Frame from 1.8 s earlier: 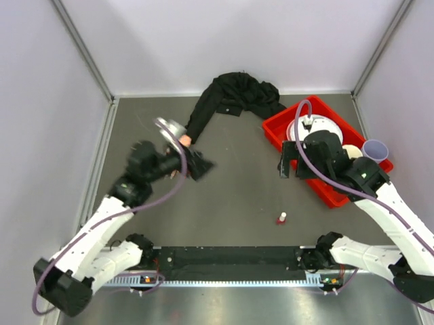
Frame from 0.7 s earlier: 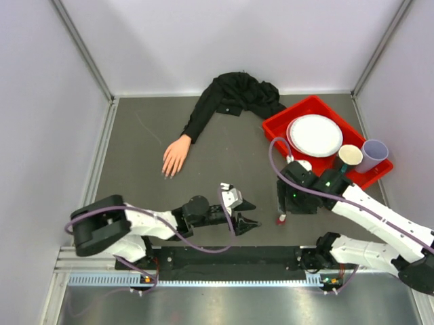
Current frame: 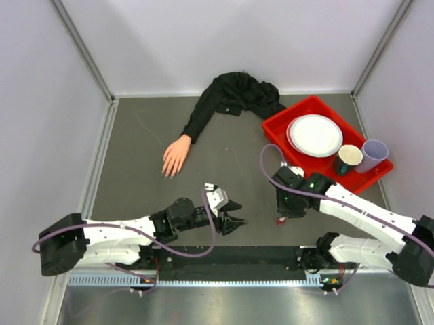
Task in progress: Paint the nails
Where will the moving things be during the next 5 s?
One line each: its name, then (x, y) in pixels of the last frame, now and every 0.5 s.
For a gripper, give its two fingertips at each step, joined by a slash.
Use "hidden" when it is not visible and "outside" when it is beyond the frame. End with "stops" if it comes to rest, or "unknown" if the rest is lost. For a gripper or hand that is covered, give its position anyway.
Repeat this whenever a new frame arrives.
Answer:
red nail polish bottle: (280, 221) (279, 220) (264, 207) (251, 198) hidden hidden hidden hidden (232, 182) (228, 178) (227, 179)
white cap with brush: (283, 216) (282, 216) (265, 203) (252, 193) hidden hidden hidden hidden (229, 177) (223, 173) (223, 174)
robot's left gripper: (242, 207)/(247, 221) (239, 207)/(245, 221) (231, 194)/(239, 205) (208, 182)/(219, 188) (219, 175)/(235, 182) (244, 187)/(258, 195) (247, 190)/(256, 196) (251, 190)/(252, 190) (227, 163)/(228, 164) (221, 169)/(223, 169) (222, 169)/(223, 170)
robot's right gripper: (279, 216)/(288, 216) (282, 215)/(284, 215) (268, 199)/(269, 199) (249, 191)/(254, 191) (250, 178)/(276, 176) (289, 177)/(315, 182) (288, 182)/(314, 186) (280, 189)/(305, 189) (240, 202)/(252, 186) (229, 182)/(236, 169) (226, 184)/(230, 175)

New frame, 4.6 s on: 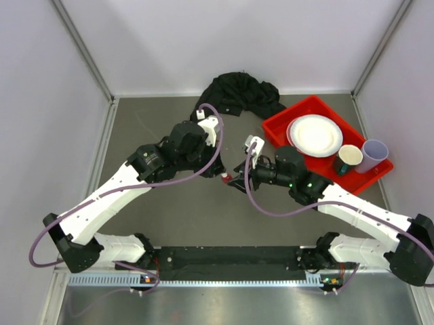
red nail polish bottle: (227, 179) (227, 179) (227, 179) (227, 180) (226, 181) (229, 174) (231, 171) (232, 170) (235, 174) (239, 174) (238, 172)
white cap with brush: (223, 173) (223, 174) (223, 174) (223, 175) (223, 175) (227, 165) (230, 160) (232, 159) (234, 162) (237, 162) (237, 159)
robot's left gripper: (222, 169)/(223, 170) (222, 169)/(224, 170) (222, 170)/(224, 170) (222, 170)/(224, 171) (222, 171)/(223, 171) (213, 162)/(225, 166) (223, 154)/(232, 157) (228, 158)/(236, 160) (238, 167)/(238, 167) (228, 163)/(235, 170) (226, 154)/(238, 159)
robot's right gripper: (227, 182)/(233, 171) (225, 185)/(228, 177) (224, 184)/(225, 179) (223, 185)/(225, 180) (223, 185)/(224, 182) (226, 178)/(228, 176) (229, 172)/(230, 170) (229, 172)/(231, 170) (231, 179)/(232, 177) (235, 179)/(236, 177) (234, 174)/(236, 171)

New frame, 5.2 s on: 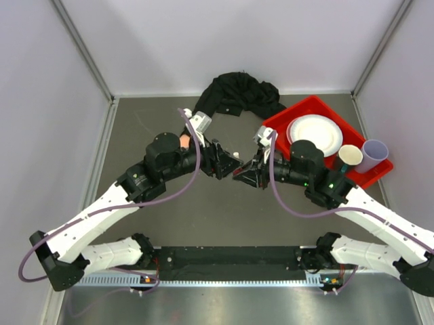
red nail polish bottle: (237, 171) (237, 182) (235, 184) (233, 169) (233, 171) (233, 184) (233, 193) (231, 180) (229, 166) (229, 167) (229, 171)
white cap with brush: (236, 158) (235, 167) (235, 169) (230, 156) (229, 158) (230, 172) (230, 179) (229, 170) (227, 158) (226, 159) (224, 163)
robot's left gripper: (230, 154)/(242, 162) (241, 168)/(245, 177) (242, 173)/(243, 176) (233, 155)/(235, 156) (220, 151)/(238, 159) (218, 165)/(231, 184) (230, 171)/(237, 185) (236, 168)/(237, 171) (228, 149)/(231, 150) (225, 150)/(227, 152) (227, 156)/(229, 158)
robot's right gripper: (234, 175)/(236, 172) (233, 185)/(233, 182) (232, 189)/(232, 186) (227, 170)/(230, 168) (228, 173)/(230, 170) (230, 186)/(230, 183) (230, 195)/(230, 192) (231, 186)/(232, 183) (227, 168)/(230, 166) (225, 172)/(227, 169) (225, 176)/(227, 173)

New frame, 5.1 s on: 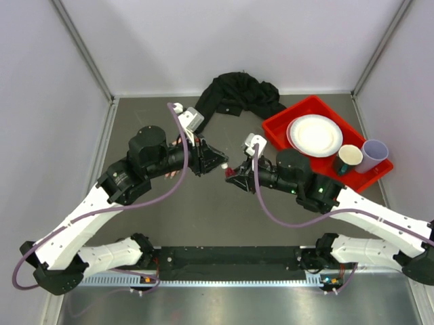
red nail polish bottle: (229, 173) (236, 178) (243, 174) (251, 166) stops
white cap with brush: (223, 165) (206, 158) hidden hidden hidden hidden hidden hidden hidden hidden hidden
robot's left gripper: (225, 155)/(227, 157) (208, 146)/(211, 147) (181, 159)/(184, 159) (173, 160)/(176, 160) (174, 158)/(177, 157) (174, 161)/(177, 160) (173, 162)/(176, 161) (175, 160)/(178, 160) stops
robot's right gripper: (227, 177)/(229, 174) (232, 186)/(233, 183) (243, 170)/(245, 167) stops

